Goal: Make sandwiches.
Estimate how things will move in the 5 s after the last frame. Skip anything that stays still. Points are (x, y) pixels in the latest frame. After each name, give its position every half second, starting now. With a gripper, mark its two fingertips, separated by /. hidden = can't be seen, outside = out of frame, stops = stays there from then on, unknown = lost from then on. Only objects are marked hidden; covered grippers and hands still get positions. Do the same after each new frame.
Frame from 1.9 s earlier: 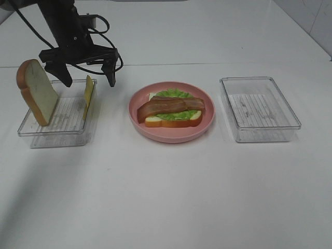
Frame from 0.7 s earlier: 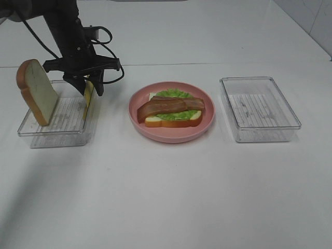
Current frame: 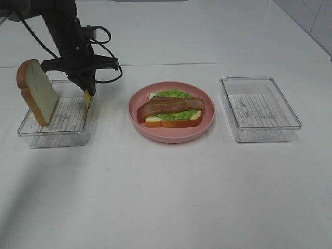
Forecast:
yellow cheese slice: (87, 96) (89, 75) (136, 66) (191, 79) (196, 93) (185, 97) (178, 101) (176, 103) stops
black robot gripper: (90, 94)/(93, 95) (88, 72)/(91, 72) (135, 64)/(139, 64) (190, 77)/(194, 75) (195, 92)/(199, 90) (179, 96)/(182, 95) (168, 99)/(174, 98) (155, 97)/(175, 96) (111, 59)/(146, 61) (66, 24)/(114, 28) (8, 23)/(38, 24)

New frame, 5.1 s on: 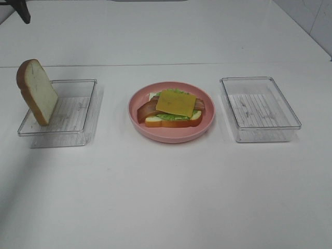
white bread slice: (37, 92) (37, 92) (37, 92) (41, 91) (88, 81) (136, 71) (177, 64) (174, 85) (171, 90) (167, 94) (164, 98)
black robot gripper: (0, 23)/(27, 23) (2, 70)/(43, 67) (10, 91)/(48, 88) (25, 87)/(38, 89) (72, 80)/(84, 79) (119, 73)/(130, 70) (160, 70)/(170, 64) (159, 88)/(169, 84) (144, 84)/(162, 79) (128, 79)/(156, 72) (112, 74)/(149, 66)

